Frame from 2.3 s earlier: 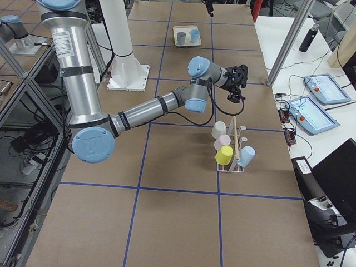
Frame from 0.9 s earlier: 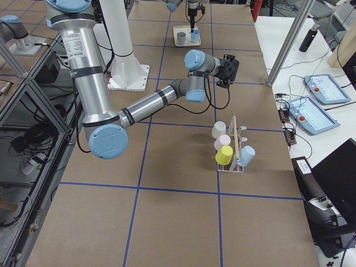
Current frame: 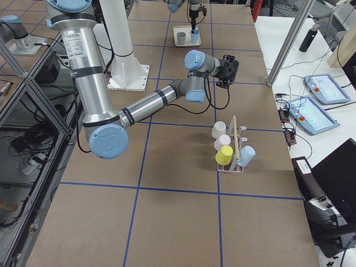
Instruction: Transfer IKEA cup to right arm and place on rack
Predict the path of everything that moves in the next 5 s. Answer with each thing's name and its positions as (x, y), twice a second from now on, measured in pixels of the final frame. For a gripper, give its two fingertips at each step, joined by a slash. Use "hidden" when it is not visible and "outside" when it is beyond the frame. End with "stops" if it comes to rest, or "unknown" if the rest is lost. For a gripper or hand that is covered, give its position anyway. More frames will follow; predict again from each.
light blue cup: (195, 36) (201, 30) (207, 24) (213, 21) (218, 20) (215, 24) (211, 27) (211, 30) (210, 32) (209, 35) (208, 38)
robot's left gripper: (193, 31)/(194, 32) (195, 26)/(195, 26) (204, 18)/(204, 18) (213, 17)/(213, 17) (215, 19)/(215, 19) (212, 26)/(213, 26) (207, 30)/(208, 30) (206, 34)/(206, 34) (206, 35)/(206, 35) (204, 40)/(204, 40) (203, 42)/(203, 42)
robot's right gripper: (236, 66)/(231, 83) (235, 65)/(230, 82) (233, 63)/(228, 80) (228, 58)/(223, 75) (225, 50)/(219, 66) (222, 44)/(216, 60) (218, 36)/(212, 51) (213, 30)/(207, 45) (210, 32)/(204, 46) stops

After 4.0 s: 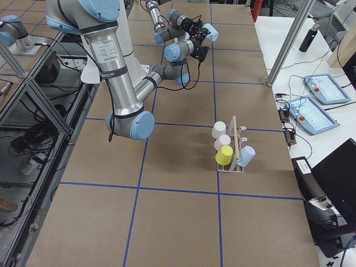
light blue cup: (210, 32) (209, 35) (208, 38) (206, 41) (205, 42) (205, 43) (209, 44) (212, 45) (221, 52) (235, 65) (246, 78)
robot's left gripper: (206, 36)/(206, 35) (204, 41)/(204, 40) (203, 42)/(203, 42) (200, 44)/(201, 43) (199, 44)/(199, 44) (198, 45)/(198, 44) (197, 46)/(199, 41) (193, 49)/(201, 36) (194, 49)/(201, 35) (195, 49)/(200, 36) (199, 44)/(203, 33)
robot's right gripper: (210, 32)/(204, 47) (209, 33)/(204, 47) (210, 34)/(205, 48) (211, 34)/(206, 48) (211, 34)/(206, 48) (211, 35)/(206, 48) (212, 39)/(208, 48) (218, 41)/(215, 51) (231, 47)/(229, 58) (244, 58)/(243, 70) (253, 75)/(251, 86)

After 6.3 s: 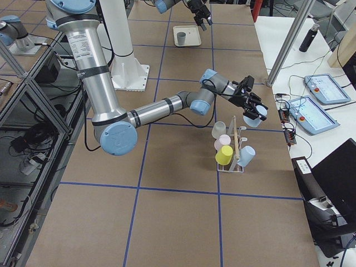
light blue cup: (255, 116) (254, 124) (253, 131) (251, 133) (250, 134) (249, 135) (248, 136) (247, 138) (245, 141) (242, 143) (242, 144)
robot's left gripper: (207, 29)/(212, 24) (206, 28)/(211, 24) (206, 28)/(211, 25) (205, 29)/(210, 25) (205, 28)/(210, 25) (205, 28)/(210, 25) (205, 29)/(210, 25) (204, 29)/(209, 25) (205, 28)/(209, 24) (206, 27)/(211, 23) (209, 21)/(214, 18)
robot's right gripper: (267, 112)/(265, 120) (266, 122)/(264, 131) (263, 129)/(261, 137) (260, 132)/(259, 140) (259, 132)/(257, 140) (259, 130)/(258, 137) (259, 131)/(257, 139) (258, 132)/(257, 140) (257, 130)/(255, 141) (262, 119)/(261, 132) (267, 96)/(266, 112)

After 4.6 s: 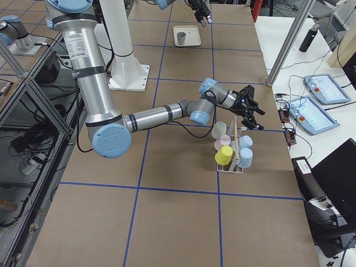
grey cup: (181, 38) (181, 38) (181, 38) (181, 38) hidden hidden hidden hidden hidden hidden (191, 24)
robot's left gripper: (206, 26)/(211, 22) (210, 19)/(215, 17) (212, 12)/(216, 12) (206, 9)/(209, 11) (196, 14)/(198, 18) (186, 23)/(187, 29) (183, 26)/(184, 32) (182, 28)/(182, 34) (181, 31)/(181, 35) (181, 32)/(181, 33) (188, 20)/(188, 20)
robot's right gripper: (264, 115)/(262, 129) (265, 92)/(265, 108) (250, 70)/(249, 87) (235, 50)/(232, 67) (228, 43)/(225, 59) (226, 43)/(222, 59) stops

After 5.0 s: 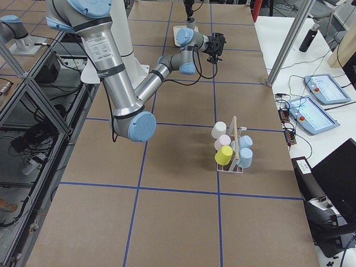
grey cup: (191, 24) (206, 18) (218, 16) (225, 15) (226, 18) (227, 21) (225, 24) (221, 28) (218, 32) (216, 36) (214, 40)
robot's left gripper: (189, 20)/(189, 20) (206, 14)/(207, 14) (217, 14)/(217, 14) (221, 13)/(221, 13) (223, 18)/(223, 18) (224, 22)/(224, 22) (221, 24)/(221, 24) (217, 30)/(217, 30) (213, 35)/(213, 35) (210, 39)/(210, 38) (208, 41)/(208, 41)
robot's right gripper: (225, 43)/(221, 59) (224, 41)/(221, 57) (224, 37)/(220, 53) (223, 30)/(218, 47) (221, 24)/(216, 40) (221, 25)/(217, 42) (221, 30)/(216, 45) (219, 32)/(214, 46) stops

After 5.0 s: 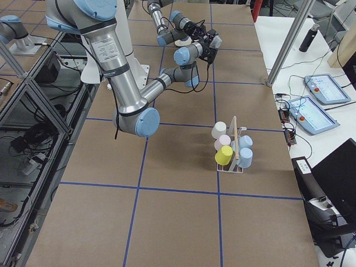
grey cup: (214, 41) (213, 41) (212, 42) (211, 43) (218, 45) (226, 47) (233, 49) (243, 55) (250, 64) (250, 82) (250, 100)
robot's left gripper: (208, 41)/(208, 41) (207, 42)/(207, 42) (206, 43)/(206, 42) (205, 43)/(205, 43) (205, 43)/(205, 42) (201, 47)/(208, 34) (205, 43)/(212, 29) (207, 43)/(213, 29) (213, 42)/(218, 32) (214, 40)/(219, 34) (212, 38)/(217, 34)
robot's right gripper: (217, 34)/(212, 48) (217, 35)/(212, 48) (218, 35)/(213, 48) (218, 35)/(213, 48) (218, 39)/(215, 49) (223, 39)/(219, 49) (239, 42)/(236, 54) (250, 51)/(247, 63) (260, 60)/(258, 73) (267, 78)/(264, 89) (262, 99)/(259, 107)

